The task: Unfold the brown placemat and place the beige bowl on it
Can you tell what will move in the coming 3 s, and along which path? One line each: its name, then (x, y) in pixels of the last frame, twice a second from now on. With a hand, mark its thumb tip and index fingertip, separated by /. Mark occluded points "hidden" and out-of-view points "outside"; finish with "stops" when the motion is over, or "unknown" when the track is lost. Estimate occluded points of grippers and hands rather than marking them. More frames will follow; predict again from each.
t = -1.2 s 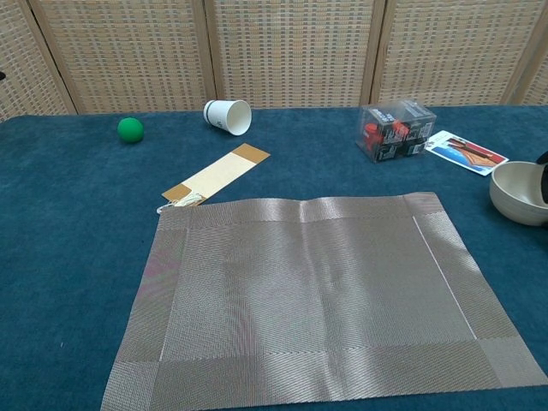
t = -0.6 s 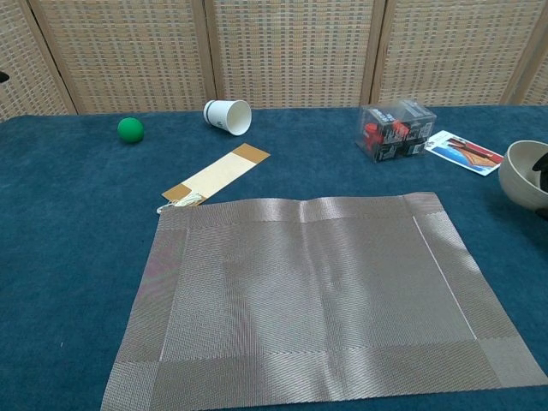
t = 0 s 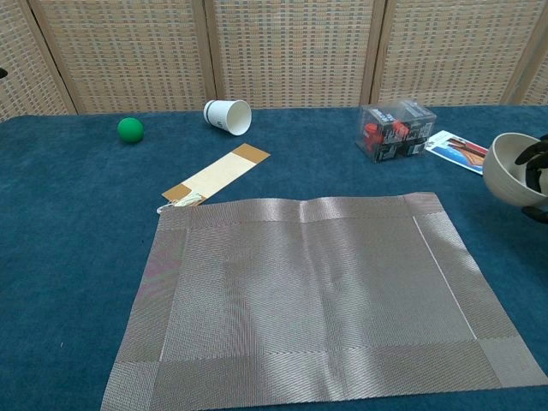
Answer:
beige bowl: (525, 170) (444, 169) (355, 194) (353, 240) (353, 262) stops
right robot hand: (524, 210)/(536, 190) (444, 213)/(452, 192) (358, 242)/(365, 221) (361, 278)/(362, 246) (386, 286)/(371, 238) (469, 247)/(447, 187) outside

